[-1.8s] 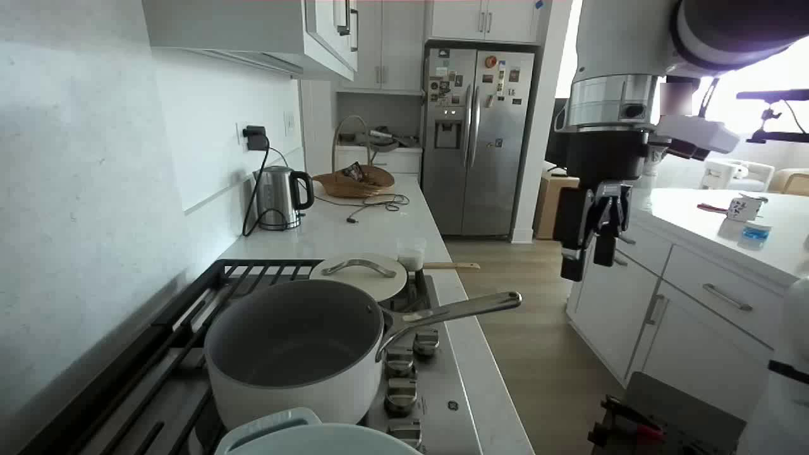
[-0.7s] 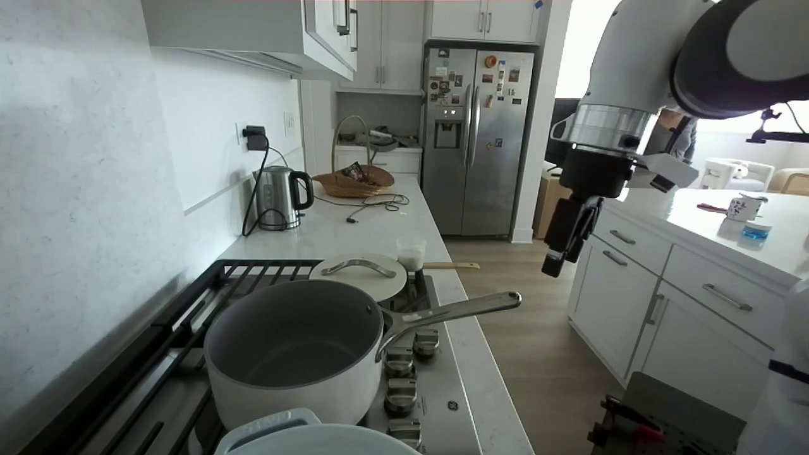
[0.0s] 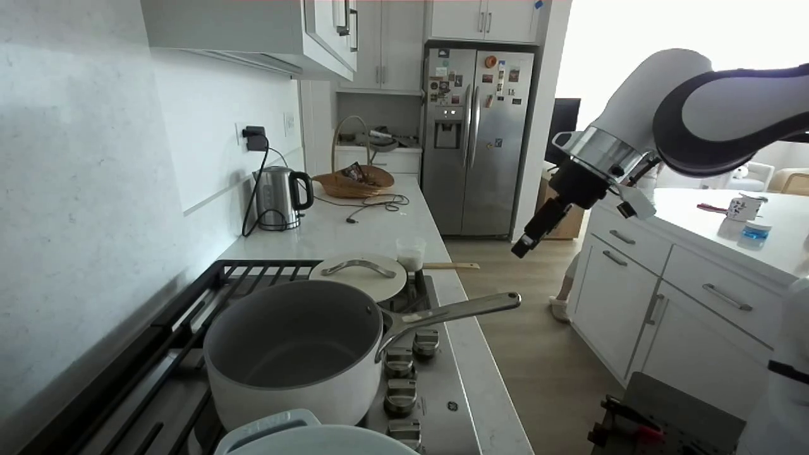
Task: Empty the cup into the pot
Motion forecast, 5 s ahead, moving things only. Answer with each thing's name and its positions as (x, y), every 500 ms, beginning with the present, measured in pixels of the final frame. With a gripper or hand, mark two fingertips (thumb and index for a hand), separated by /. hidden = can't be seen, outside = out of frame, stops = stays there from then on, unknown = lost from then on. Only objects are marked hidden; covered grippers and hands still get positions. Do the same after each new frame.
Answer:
white pull-out cabinet drawer: (613, 307) (613, 307) (613, 307) (613, 307) (613, 307) (607, 307) (591, 306) (590, 306) (602, 306) (611, 307) (613, 307)
hand on the left: outside outside outside (542, 180)/(545, 186) (530, 189)/(531, 196) (553, 226)/(551, 234) (541, 228)/(539, 237) (509, 217)/(509, 225) outside outside (485, 135)/(481, 138)
hand on the right: outside outside outside outside (591, 236)/(599, 238) (588, 248)/(597, 250) (571, 244)/(578, 248) (557, 238)/(562, 243) (551, 233)/(555, 238) outside (541, 158)/(535, 162)
gripper: (526, 245)/(516, 253) (512, 232)/(509, 241) (499, 212)/(497, 221) (498, 206)/(494, 214) (498, 206)/(494, 214) (483, 187)/(476, 193) (452, 192)/(440, 199) (448, 183)/(436, 191) (449, 201)/(438, 212) (455, 189)/(446, 196) (458, 204)/(452, 212)

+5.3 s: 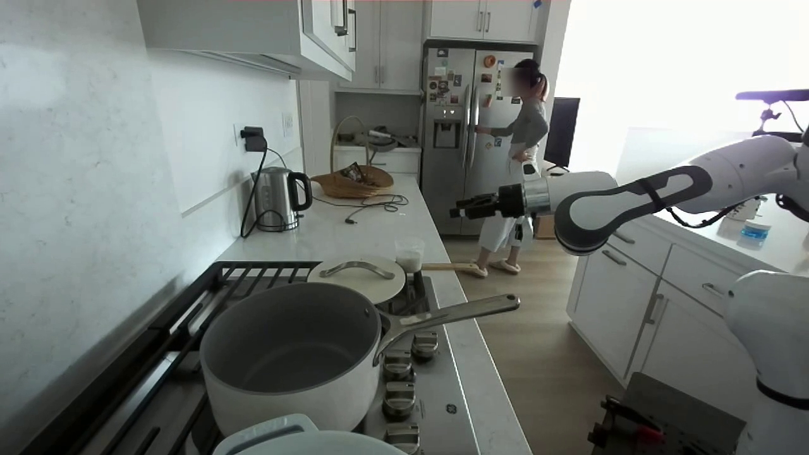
steel refrigerator door: (497, 144) (499, 144) (510, 144) (522, 144) (529, 144) (534, 144) (535, 144) (533, 144) (523, 144) (514, 144) (507, 144)
hand on the left: (477, 128)/(474, 130) (479, 154)/(485, 157) (474, 155)/(480, 159) (469, 154)/(474, 159) outside outside outside outside outside outside outside
hand on the right: (521, 154)/(514, 158) outside outside (531, 134)/(536, 133) (534, 133)/(539, 133) (538, 133)/(543, 133) (538, 133)/(544, 133) (536, 133)/(541, 132) (526, 134)/(530, 132) outside outside
gripper: (457, 204)/(451, 213) (456, 208)/(450, 217) (445, 232)/(447, 251) (448, 226)/(450, 250) (429, 234)/(432, 258) (414, 233)/(417, 257) (412, 232)/(413, 254) (406, 239)/(407, 260) (402, 242)/(404, 263) (402, 245)/(403, 265) (398, 249)/(399, 262)

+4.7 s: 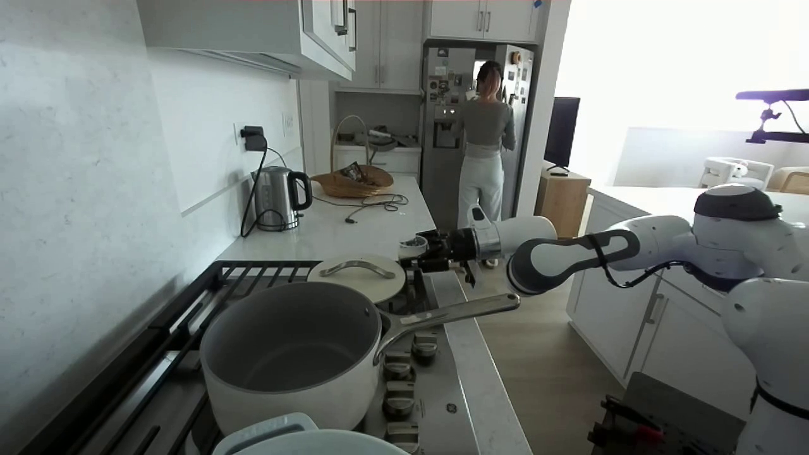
clear plastic cup: (412, 253) (411, 252) (409, 252) (409, 252) (409, 251) (415, 243) (416, 238) (413, 236) (408, 233) (402, 230) (396, 233)
hand on the right: outside outside outside (525, 139)/(530, 139) (559, 150)/(565, 149) (606, 155)/(611, 155) outside outside outside outside outside
gripper: (400, 247)/(401, 263) (397, 250)/(398, 262) (395, 250)/(396, 264) (393, 252)/(396, 267) (394, 253)/(398, 270) (398, 244)/(402, 261) (399, 239)/(404, 258) (395, 236)/(400, 257) (388, 236)/(394, 259) (382, 228)/(389, 253) (377, 232)/(385, 258)

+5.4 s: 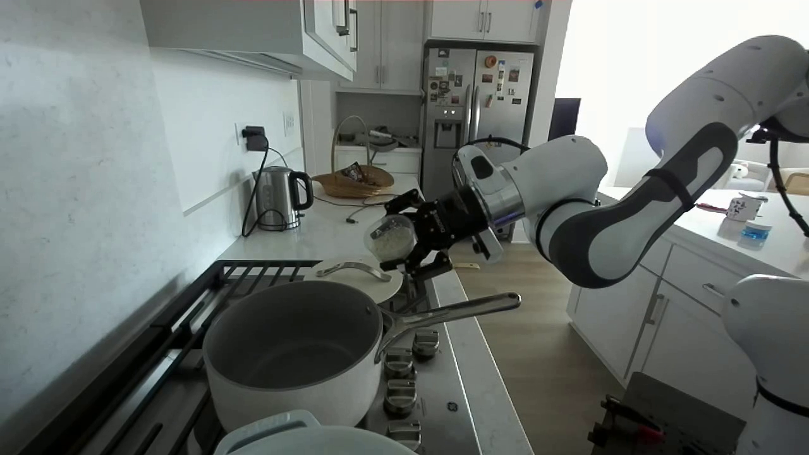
clear plastic cup: (391, 239) (380, 250) (370, 256) (361, 257) (359, 252) (367, 231) (391, 235) (408, 220) (390, 209) (357, 206) (331, 210)
gripper: (370, 238)/(379, 267) (361, 249)/(371, 280) (351, 257)/(361, 289) (346, 252)/(355, 283) (345, 246)/(354, 277) (349, 225)/(358, 257) (369, 221)/(380, 257) (385, 215)/(396, 256) (379, 180)/(386, 219) (344, 190)/(352, 229) (318, 195)/(329, 233)

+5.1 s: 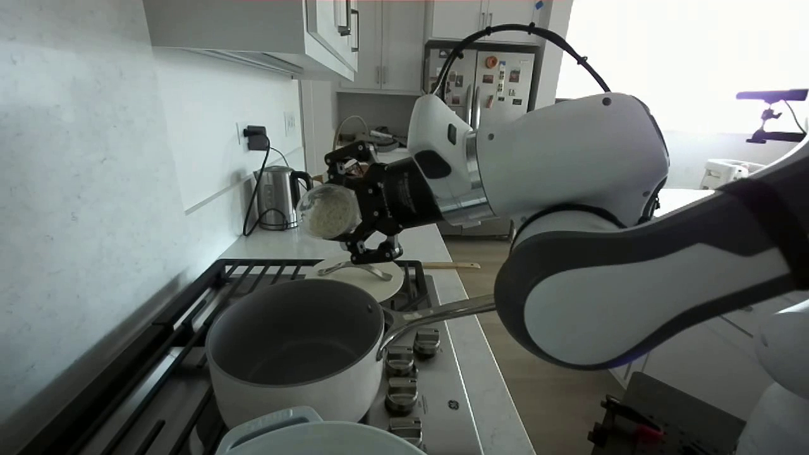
clear plastic cup: (327, 211) (309, 209) (308, 211) (311, 214) (314, 218) (317, 219) (320, 220) (320, 222) (316, 225) (310, 225) (304, 225)
gripper: (315, 193)/(326, 232) (292, 184)/(306, 224) (295, 184)/(309, 222) (299, 188)/(313, 224) (302, 192)/(317, 226) (306, 195)/(321, 228) (309, 196)/(323, 228) (309, 195)/(323, 227) (305, 198)/(319, 230) (297, 200)/(312, 231) (293, 196)/(308, 227)

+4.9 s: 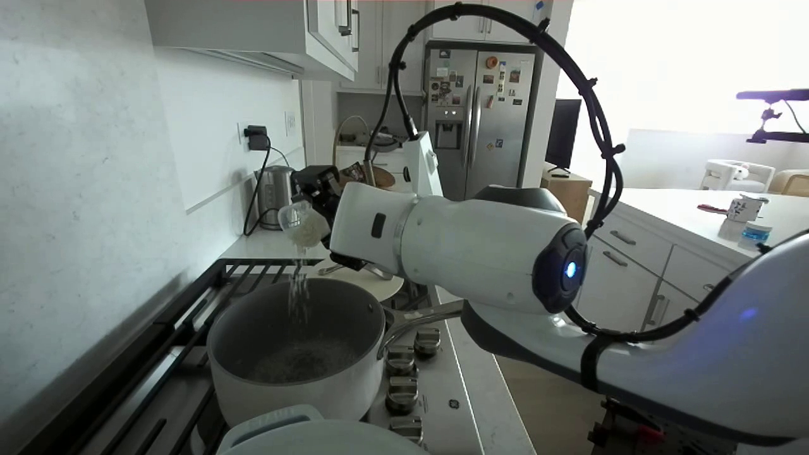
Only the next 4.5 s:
clear plastic cup: (305, 224) (300, 228) (293, 235) (289, 239) (289, 242) (289, 243) (286, 238) (277, 224) stops
hand on the left: outside outside outside (735, 170)/(729, 171) (671, 181)/(665, 183) (595, 167)/(592, 172) outside (498, 182)/(493, 186) outside outside
hand on the right: outside outside outside outside outside (663, 188)/(666, 193) (621, 187)/(622, 192) outside (466, 191)/(469, 197) outside
gripper: (293, 196)/(308, 227) (288, 200)/(305, 230) (281, 206)/(299, 234) (276, 211)/(296, 238) (273, 215)/(294, 241) (274, 216)/(295, 241) (274, 216)/(294, 242) (259, 187)/(281, 215) (257, 187)/(278, 216) (259, 199)/(280, 226)

